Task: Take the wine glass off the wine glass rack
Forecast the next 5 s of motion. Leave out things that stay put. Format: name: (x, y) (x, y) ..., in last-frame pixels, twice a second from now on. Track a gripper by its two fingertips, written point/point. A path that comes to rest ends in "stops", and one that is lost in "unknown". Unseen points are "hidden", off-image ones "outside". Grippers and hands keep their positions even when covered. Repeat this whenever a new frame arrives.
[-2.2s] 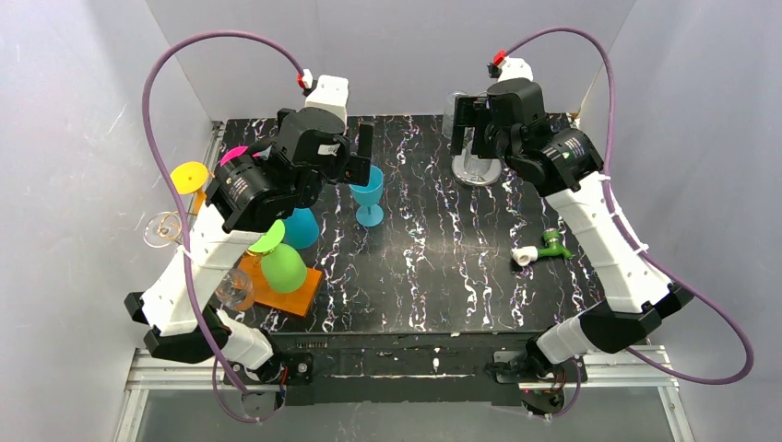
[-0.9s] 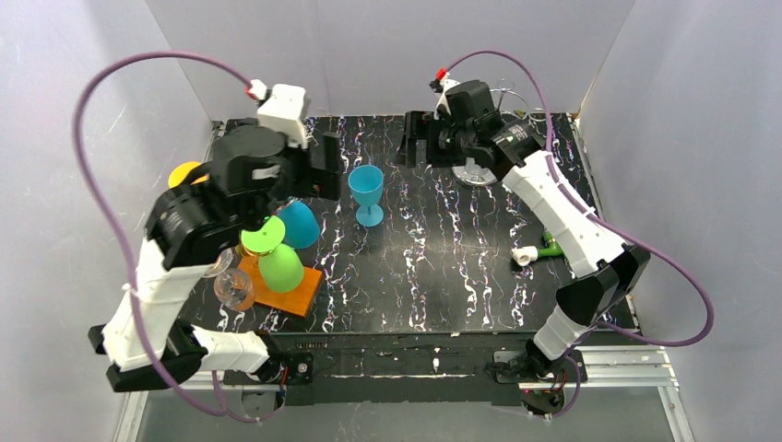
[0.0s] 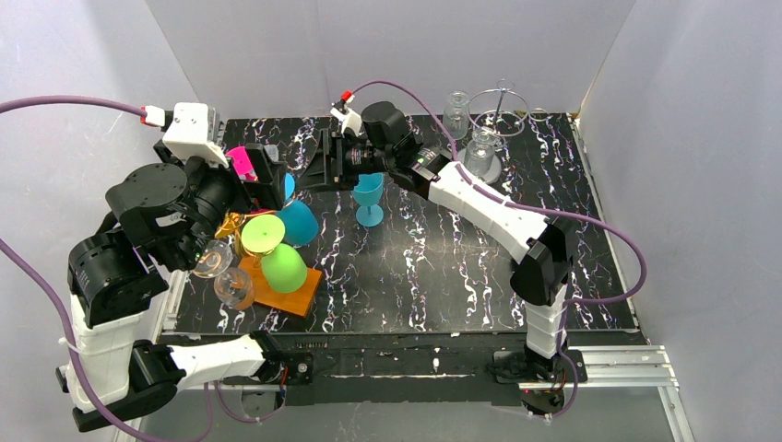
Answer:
blue plastic wine glass: (295, 220) (293, 220) (291, 220) (294, 218) (292, 218) (293, 219) (291, 219) (302, 201) (303, 202) (299, 211) (290, 213)
robot's right gripper: (295, 185)/(310, 188) (292, 176)/(308, 181) (293, 177)/(306, 180) (287, 177)/(295, 179) (286, 178)/(295, 180) (284, 182)/(293, 185) (287, 179)/(290, 180) (293, 175)/(294, 175) (293, 182)/(294, 182) (286, 186)/(287, 186) (278, 183)/(278, 183)

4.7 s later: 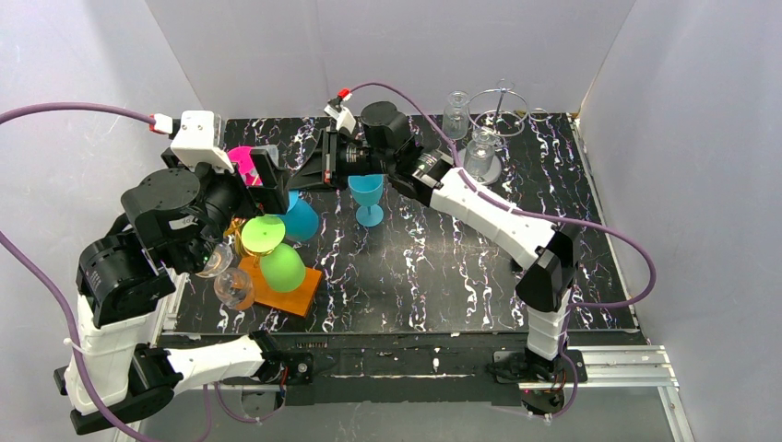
blue plastic wine glass: (296, 215) (288, 212) (284, 204) (292, 186) (320, 179) (366, 147) (398, 124) (396, 125) (409, 114) (416, 94) (424, 81)
robot's left gripper: (237, 164)/(288, 167) (235, 165)/(286, 168) (234, 165)/(285, 167) (236, 162)/(287, 164) (279, 147)/(328, 151) (354, 118)/(382, 117) (394, 118)/(401, 115) (407, 105)/(407, 105) (396, 67)/(396, 67) (392, 48)/(392, 48) (392, 45)/(392, 45)
robot's right gripper: (286, 186)/(287, 187) (278, 183)/(278, 183) (271, 175)/(272, 175) (288, 156)/(288, 157) (331, 129)/(332, 130) (414, 92)/(414, 93) (416, 102)/(416, 103) (442, 102)/(446, 115) (456, 117)/(455, 129) (450, 104)/(440, 114) (453, 95)/(444, 98)

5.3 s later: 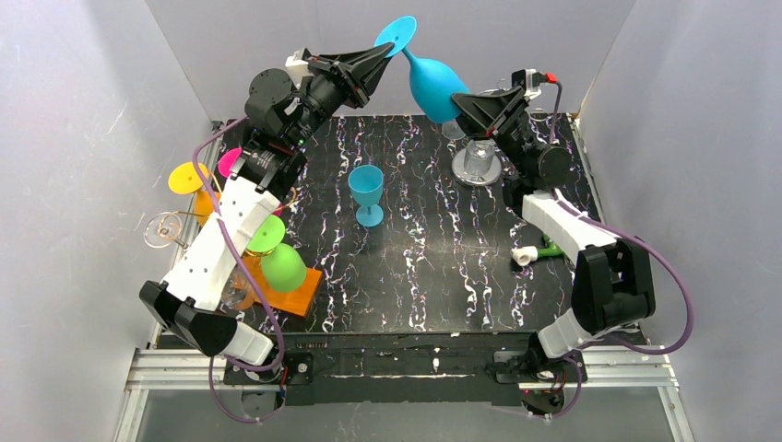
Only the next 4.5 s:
blue plastic wine glass: (429, 79) (440, 78) (449, 71) (422, 151) (422, 197) (417, 208) stops
robot's left gripper: (392, 45)/(392, 45) (416, 90)/(403, 49) (389, 171)/(416, 165) (315, 164)/(359, 175) (261, 143)/(312, 147) (245, 146)/(295, 145) (243, 150)/(292, 149) (223, 145)/(271, 138) (219, 149)/(264, 139) (211, 156)/(253, 145)
robot's right gripper: (454, 94)/(447, 96) (453, 90)/(453, 90) (447, 80)/(447, 80) (421, 174)/(421, 174) (408, 205)/(408, 205) (403, 208)/(411, 205) (395, 207)/(417, 201) (393, 187)/(425, 180) (392, 179)/(425, 172) (390, 178)/(423, 171)

